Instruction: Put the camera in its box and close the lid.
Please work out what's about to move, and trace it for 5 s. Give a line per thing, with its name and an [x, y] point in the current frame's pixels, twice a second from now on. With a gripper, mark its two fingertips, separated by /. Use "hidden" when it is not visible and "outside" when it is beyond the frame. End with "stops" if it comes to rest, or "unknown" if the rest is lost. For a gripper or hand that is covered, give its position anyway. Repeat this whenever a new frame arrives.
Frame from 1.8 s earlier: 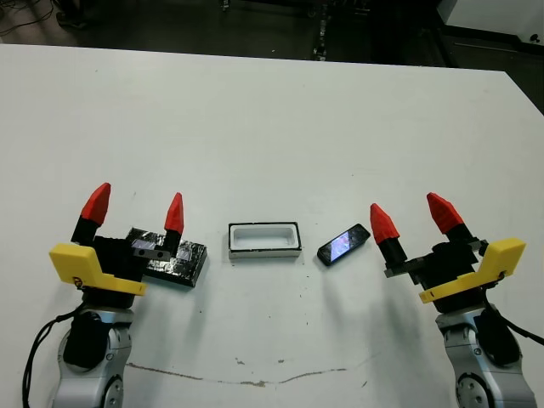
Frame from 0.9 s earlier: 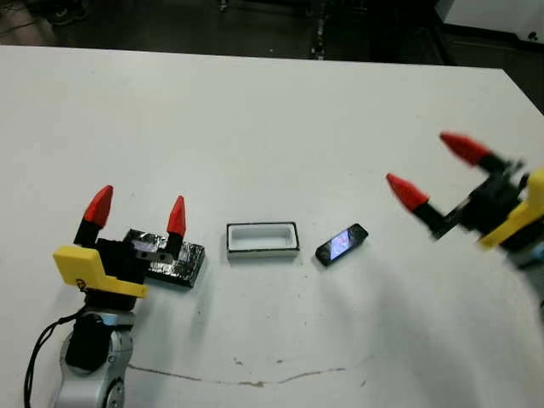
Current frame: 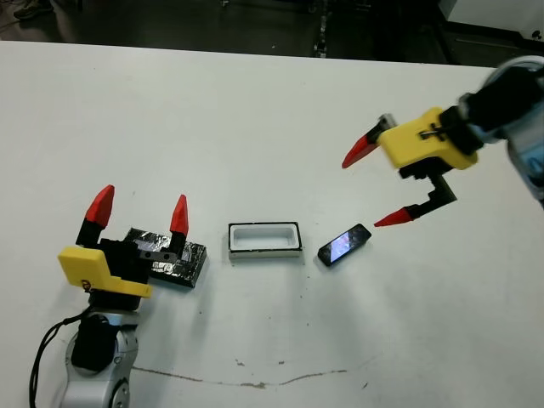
small black camera: [344, 245] [344, 245] [344, 245] [344, 245] [344, 245] [345, 245] [344, 243] [344, 215] [330, 176] [297, 173] [273, 184]
right gripper: [374, 225]/[343, 167] [362, 242]/[326, 191] [353, 259]/[314, 213] [351, 271]/[312, 225] [349, 275]/[314, 234] [343, 269]/[320, 242] [335, 264]/[322, 247] [331, 233]/[322, 214] [311, 190]/[308, 167] [278, 186]/[276, 163] [253, 196]/[254, 173]

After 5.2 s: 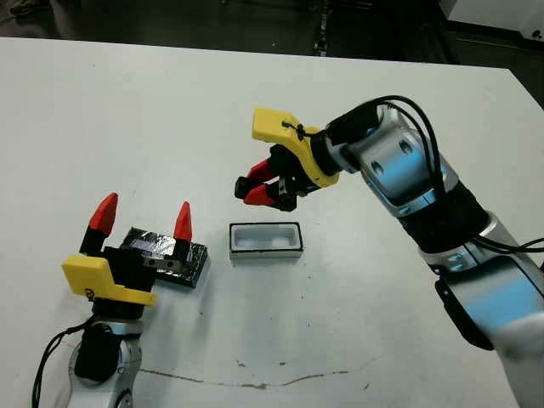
small black camera: [264, 189] [264, 207] [263, 213] [261, 219] [264, 229] [265, 230] [265, 234] stops
right gripper: [244, 201]/[246, 178] [244, 219]/[246, 197] [243, 225]/[244, 203] [242, 231]/[242, 208] [245, 241]/[246, 219] [245, 242]/[246, 221] [248, 245]/[247, 220] [251, 247]/[248, 209] [254, 238]/[254, 184] [292, 195]/[302, 139] [343, 209]/[359, 181]

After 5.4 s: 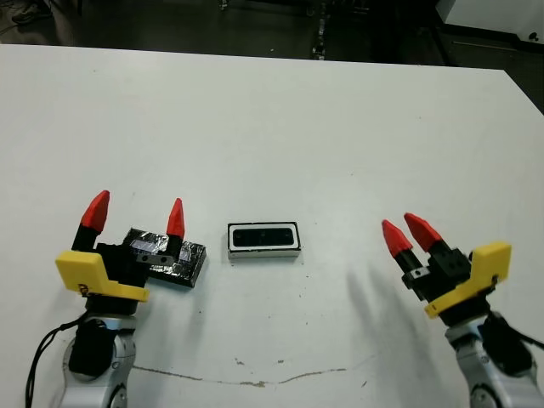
left gripper: [107, 191]/[178, 199] [129, 185]/[163, 217] [150, 178]/[148, 235] [169, 186]/[142, 254] [183, 215]/[149, 276] [184, 226]/[152, 283] [182, 230]/[153, 286] [180, 234]/[152, 289] [179, 236]/[152, 290] [176, 236]/[155, 286] [171, 239]/[159, 279]
right gripper: [383, 221]/[405, 214] [396, 218]/[412, 213] [410, 215]/[419, 212] [417, 214]/[423, 213] [415, 216]/[421, 215] [415, 216]/[421, 214] [415, 216]/[421, 215] stops

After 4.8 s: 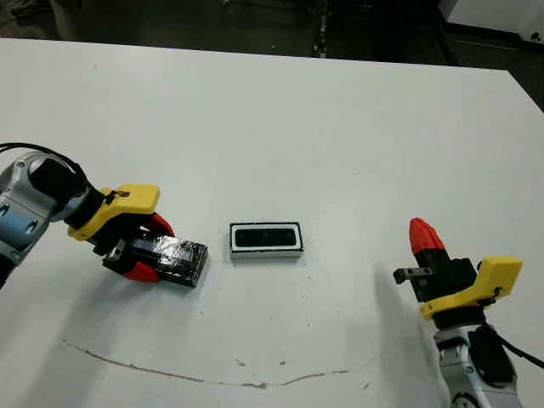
glossy black box lid: [160, 258] [162, 258] [168, 230] [186, 233] [203, 235] [221, 237] [227, 234] [230, 228] [240, 226] [244, 228] [248, 229]
left gripper: [173, 238]/[159, 280] [168, 241]/[160, 279] [168, 212]/[172, 251] [184, 214]/[190, 252] [201, 217]/[208, 254] [217, 219]/[226, 256] [224, 216]/[232, 252] [226, 210]/[235, 247] [235, 208]/[245, 244] [239, 210]/[249, 246] [243, 212]/[253, 247]

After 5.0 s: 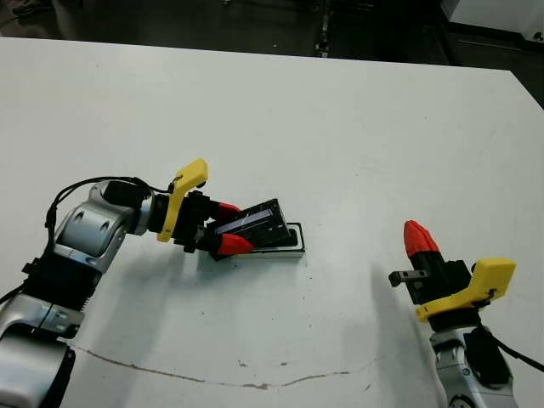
glossy black box lid: [248, 229] [258, 235] [260, 235] [273, 235] [276, 235] [278, 238] [277, 240] [270, 240] [264, 240] stops
left gripper: [243, 212]/[253, 247] [256, 217]/[263, 252] [259, 217]/[266, 253] [271, 217]/[279, 253] [278, 218]/[286, 256] [280, 219]/[286, 259] [282, 219]/[287, 270] [271, 220]/[275, 271] [229, 219]/[236, 270] [188, 202]/[207, 245] [195, 157]/[231, 183]

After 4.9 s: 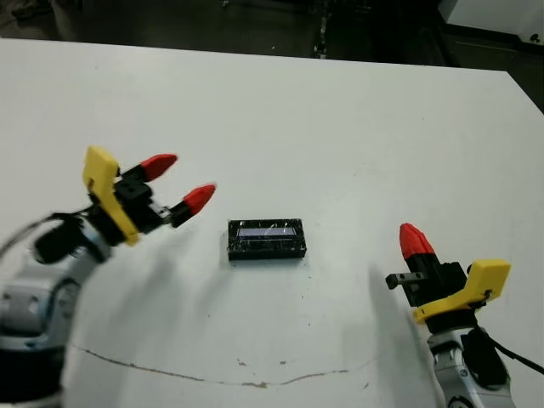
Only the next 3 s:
left gripper: [177, 156]/[215, 186] [256, 166]/[283, 179] [288, 196]/[296, 201] [274, 213]/[278, 215] [220, 197]/[225, 198] [166, 180]/[171, 182] [122, 167]/[128, 168]
right gripper: [401, 225]/[407, 224] [400, 225]/[405, 224] [400, 226]/[405, 224] [400, 224]/[406, 222] [405, 215]/[411, 213] [410, 205]/[416, 203] [414, 197]/[420, 196]

